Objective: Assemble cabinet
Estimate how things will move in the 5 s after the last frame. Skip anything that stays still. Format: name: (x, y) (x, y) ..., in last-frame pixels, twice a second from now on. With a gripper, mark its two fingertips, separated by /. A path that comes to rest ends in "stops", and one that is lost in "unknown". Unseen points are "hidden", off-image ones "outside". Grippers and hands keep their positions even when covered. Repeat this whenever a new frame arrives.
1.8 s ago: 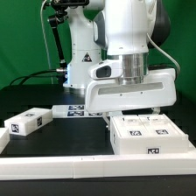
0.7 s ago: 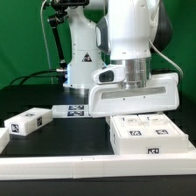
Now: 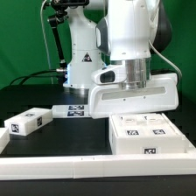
white cabinet body with two doors: (145, 135) (145, 130) (146, 126) (145, 122) (143, 121) stops
gripper: (129, 134)/(141, 133) (135, 133)/(135, 133) (136, 116)/(136, 116) (138, 102)/(138, 102) (132, 96)/(132, 96) (134, 86)/(134, 86) (136, 82)/(136, 82) (119, 84)/(139, 82) (58, 90)/(94, 87) (42, 93)/(78, 90) (39, 96)/(74, 96)

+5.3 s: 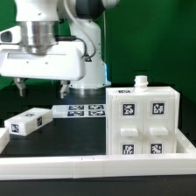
white rectangular cabinet top: (29, 121) (29, 121) (29, 121) (29, 121) (29, 121) (29, 122) (41, 110) (68, 89) (89, 79) (90, 78) (101, 65)
gripper: (25, 97)/(56, 99) (25, 99)/(52, 103) (17, 103)/(45, 107) (13, 110)/(41, 115) (12, 116)/(40, 121) (17, 118)/(37, 122) (28, 109)/(49, 111) (59, 86)/(81, 86) (75, 77)/(101, 78) (76, 76)/(102, 76) (91, 54)/(121, 54)

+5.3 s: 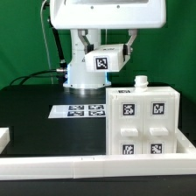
white rectangular cabinet top: (108, 58) (117, 55) (132, 60) (140, 66) (145, 69) (141, 77) (141, 79) (140, 79) stops
gripper: (93, 55)/(123, 55) (103, 51)/(135, 52) (110, 54)/(144, 55) (124, 63)/(157, 63) (126, 65)/(160, 65) (122, 72)/(156, 73) (123, 75)/(157, 76) (116, 75)/(163, 76) (115, 74)/(163, 73) (118, 75)/(166, 73) (114, 77)/(161, 76)

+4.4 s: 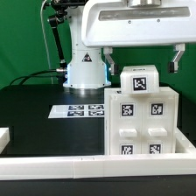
white cabinet body with two doors: (141, 121) (141, 121) (140, 121) (142, 121) (146, 121) (149, 121) (150, 121) (152, 121) stops
white rectangular cabinet top: (139, 79) (139, 79) (140, 79) (140, 79) (143, 79) (149, 78) (151, 78) (153, 78) (153, 79) stops
gripper: (119, 75)/(168, 73) (114, 77)/(161, 75) (121, 78)/(155, 77) (122, 78)/(156, 77) (130, 78)/(159, 78) (136, 77)/(156, 78) (143, 76)/(152, 78) (150, 75)/(151, 78) (156, 75)/(149, 79) (159, 65)/(155, 67) (160, 59)/(162, 56)

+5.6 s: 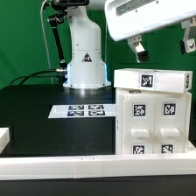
gripper: (146, 61)/(184, 53) (140, 63)/(187, 53) (141, 61)/(187, 56) (142, 65)/(176, 60) (145, 72)/(167, 67) (144, 85)/(160, 80) (141, 85)/(159, 81) (138, 85)/(165, 82) (137, 84)/(169, 84) (140, 84)/(168, 85) (144, 83)/(165, 86)

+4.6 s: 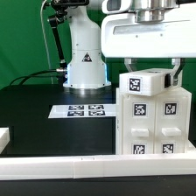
gripper: (141, 83)/(168, 85) (145, 83)/(163, 86) (150, 83)/(159, 87) (155, 83)/(155, 88) (157, 82)/(154, 88) (164, 69)/(165, 71) (162, 68)/(170, 68) (152, 67)/(185, 64) (145, 68)/(191, 61) (143, 69)/(191, 61) (143, 70)/(181, 65)

